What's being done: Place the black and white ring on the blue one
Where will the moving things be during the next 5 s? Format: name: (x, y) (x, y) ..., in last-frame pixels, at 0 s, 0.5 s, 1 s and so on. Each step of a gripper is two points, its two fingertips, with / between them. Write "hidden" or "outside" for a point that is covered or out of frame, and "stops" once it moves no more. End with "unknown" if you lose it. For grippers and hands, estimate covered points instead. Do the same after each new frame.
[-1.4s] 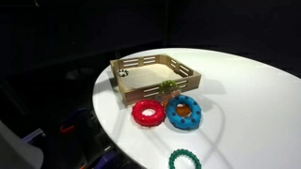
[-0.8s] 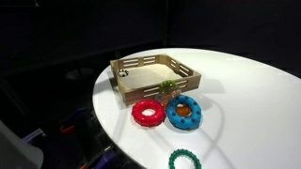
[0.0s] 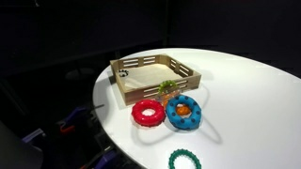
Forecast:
black and white ring: (123, 73) (123, 73) (123, 73) (123, 73) (123, 73) (123, 73) (123, 73) (124, 73) (125, 73) (127, 73) (130, 72)
gripper: outside (147, 8)/(134, 8) (142, 26)/(130, 22) (142, 26)/(130, 23) (145, 46)/(132, 41) (141, 62)/(128, 56) (136, 68)/(123, 63) (138, 73)/(124, 68) (138, 76)/(124, 72) (136, 77)/(128, 74) (134, 76)/(133, 75)

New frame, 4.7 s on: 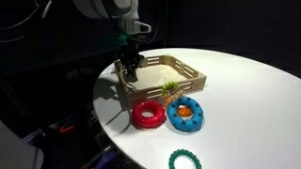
black and white ring: (128, 73) (134, 69) (144, 63) (159, 66) (177, 74) (180, 93) (185, 109) (188, 112) stops
gripper: (134, 76)/(130, 75) (139, 73)/(137, 72) (150, 65)/(148, 64) (166, 69)/(164, 68) (186, 79)/(183, 78) (188, 89)/(183, 86) (192, 91)/(173, 82) (175, 76)/(157, 65) (164, 39)/(145, 33) outside outside

